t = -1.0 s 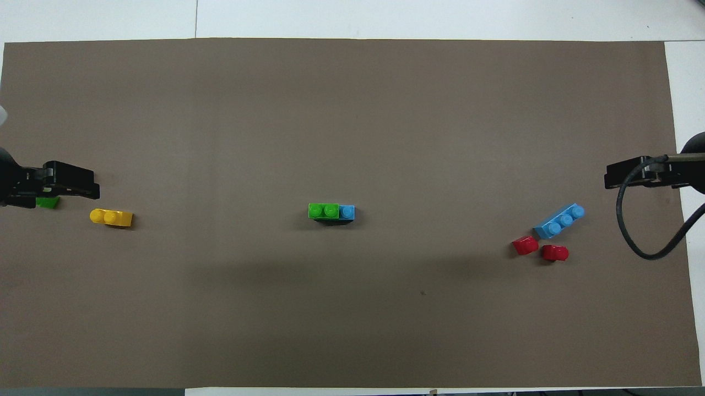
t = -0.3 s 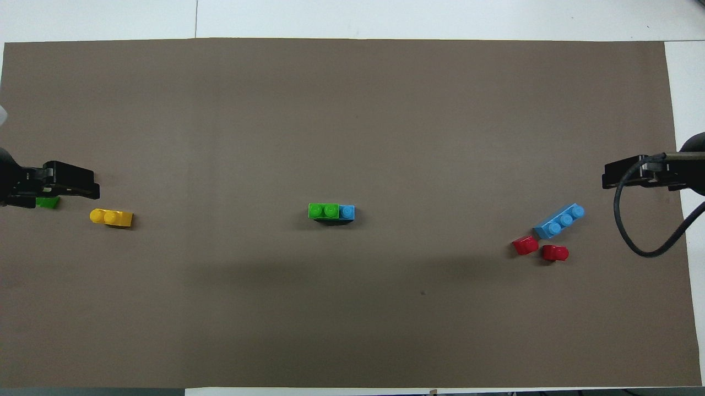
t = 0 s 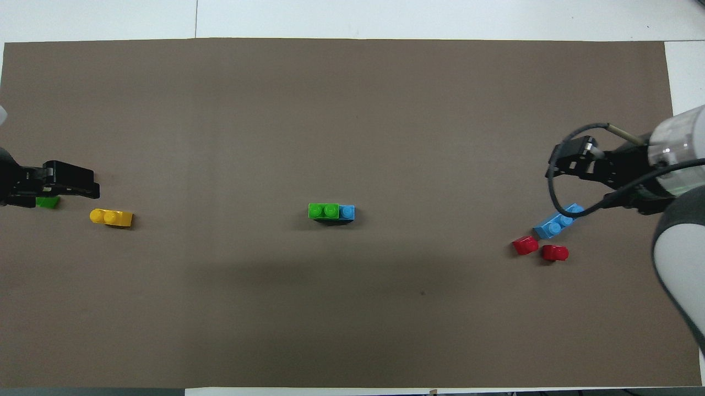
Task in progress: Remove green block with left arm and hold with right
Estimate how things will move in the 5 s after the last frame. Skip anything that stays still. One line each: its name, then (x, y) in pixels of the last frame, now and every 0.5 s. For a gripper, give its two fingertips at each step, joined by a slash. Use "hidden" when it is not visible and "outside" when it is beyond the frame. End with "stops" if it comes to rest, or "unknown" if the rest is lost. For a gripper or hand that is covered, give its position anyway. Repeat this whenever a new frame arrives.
green block: (324, 211) (324, 211) (324, 211) (324, 211) (324, 211) (324, 211) (323, 210) (323, 209) (323, 208) (322, 206) (282, 199)
long blue block: (333, 213) (333, 213) (333, 213) (333, 213) (333, 213) (332, 213) (332, 211) (332, 210) (332, 209) (332, 207) (353, 185)
robot's left gripper: (92, 189)/(31, 198) (124, 164)/(71, 192) (197, 163)/(165, 207) (273, 168)/(263, 215) (291, 171)/(291, 214) (302, 180)/(308, 222) (308, 194)/(315, 234) (310, 191)/(319, 230) (311, 198)/(315, 217) (311, 198)/(314, 213) (273, 191)/(275, 207)
robot's right gripper: (575, 205)/(528, 171) (450, 214)/(432, 168) (406, 216)/(398, 172) (364, 223)/(360, 183) (351, 230)/(346, 191) (351, 228)/(349, 193) (349, 218)/(348, 203) (349, 216)/(348, 202) (349, 216)/(348, 202) (348, 214)/(348, 199) (361, 196)/(361, 182)

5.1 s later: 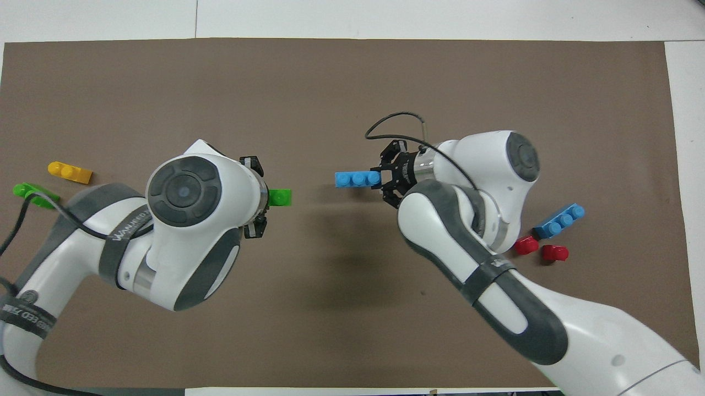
green block: (271, 197) (187, 175) (144, 167) (153, 168) stops
long blue block: (359, 179) (492, 169) (514, 191) (508, 197) stops
robot's left gripper: (258, 186)/(259, 204) (177, 163)/(174, 180) (139, 155)/(134, 170) (148, 156)/(144, 170) (149, 150)/(140, 175) (131, 125)/(112, 161) (93, 124)/(53, 155) (56, 180)/outside (62, 204)/outside stops
robot's right gripper: (378, 184)/(377, 169) (508, 172)/(505, 158) (528, 194)/(525, 180) (528, 207)/(522, 175) (551, 195)/(534, 156) (625, 188)/(579, 163) (669, 170)/(611, 163) stops

